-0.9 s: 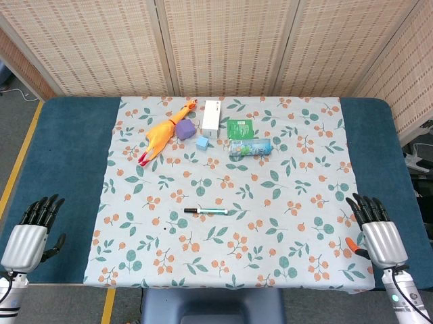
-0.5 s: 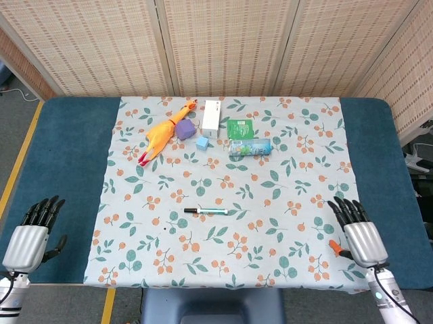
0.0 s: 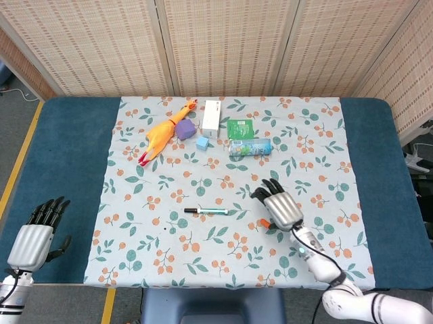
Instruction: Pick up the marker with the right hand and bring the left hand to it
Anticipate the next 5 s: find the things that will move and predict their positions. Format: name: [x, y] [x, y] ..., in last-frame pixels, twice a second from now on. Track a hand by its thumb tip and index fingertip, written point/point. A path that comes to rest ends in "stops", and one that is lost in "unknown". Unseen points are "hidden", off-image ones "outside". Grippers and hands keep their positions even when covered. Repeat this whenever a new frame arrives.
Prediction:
teal and white marker: [210, 211] [210, 211] [210, 211] [209, 214] [210, 214] [211, 213] [213, 206] [211, 200] [210, 190] [200, 186] [194, 189]
black marker cap: [191, 211] [191, 211] [191, 211] [189, 212] [191, 214] [192, 213] [193, 205] [191, 198] [192, 182] [180, 178] [173, 180]
left robot hand: [70, 236]/[69, 200] [68, 236]/[67, 200] [66, 236]/[65, 199] [66, 236]/[66, 200] [67, 237]/[67, 201] [70, 238]/[71, 202] [83, 236]/[87, 201] [108, 228]/[117, 195] [130, 206]/[135, 174] [139, 197]/[142, 164] [149, 191]/[153, 167]
right robot hand: [261, 221]/[251, 196] [228, 217]/[221, 200] [216, 216]/[209, 202] [212, 218]/[205, 206] [213, 218]/[206, 207] [214, 218]/[209, 207] [216, 211]/[213, 201] [214, 204]/[212, 195] [211, 195]/[212, 187] [200, 191]/[201, 183] [193, 194]/[194, 185]

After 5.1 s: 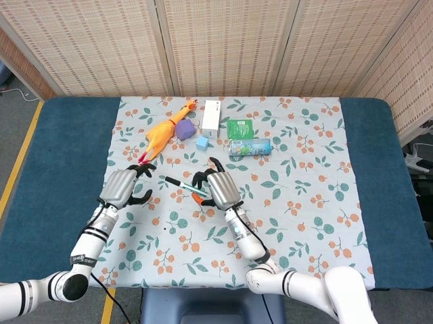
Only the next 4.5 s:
teal and white marker: [193, 190] [190, 192] [185, 193] [185, 194] [185, 194] [201, 192] [209, 198] [213, 196] stops
black marker cap: [173, 181] [170, 184] [166, 184] [164, 186] [158, 184] [146, 182] [151, 196] [177, 197] [193, 194] [193, 194]
left robot hand: [151, 190]/[156, 168] [161, 189]/[164, 173] [166, 190]/[170, 177] [168, 189]/[168, 182] [164, 187]/[165, 183] [152, 188]/[154, 184] [158, 201]/[161, 178] [156, 211]/[161, 178] [115, 223]/[117, 187] [64, 235]/[60, 198]
right robot hand: [192, 194]/[194, 186] [189, 197]/[191, 189] [184, 197]/[187, 190] [183, 199]/[185, 191] [186, 199]/[187, 191] [202, 197]/[204, 189] [214, 203]/[207, 183] [235, 206]/[225, 173] [298, 219]/[297, 179] [367, 236]/[378, 194]

